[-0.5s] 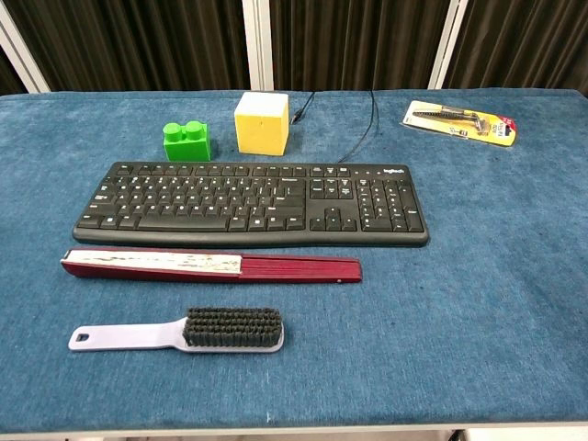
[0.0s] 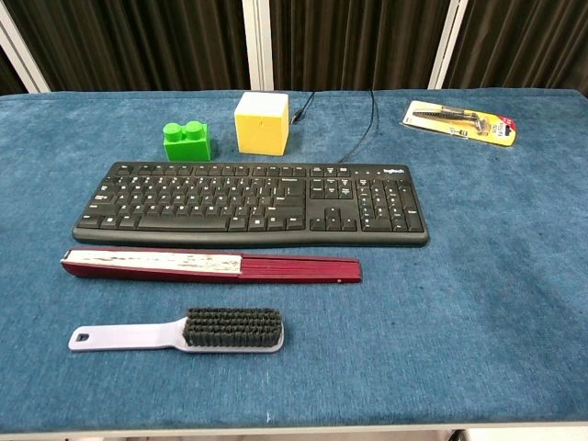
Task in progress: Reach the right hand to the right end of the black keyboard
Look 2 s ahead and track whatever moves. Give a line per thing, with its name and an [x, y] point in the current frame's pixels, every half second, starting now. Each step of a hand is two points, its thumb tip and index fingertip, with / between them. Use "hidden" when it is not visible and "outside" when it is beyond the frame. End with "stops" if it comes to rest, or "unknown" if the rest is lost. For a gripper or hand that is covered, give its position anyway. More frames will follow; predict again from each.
right robot hand: outside [486, 129]/[437, 109] [378, 161]/[350, 156] [372, 166]/[347, 163] [378, 153]/[352, 150]

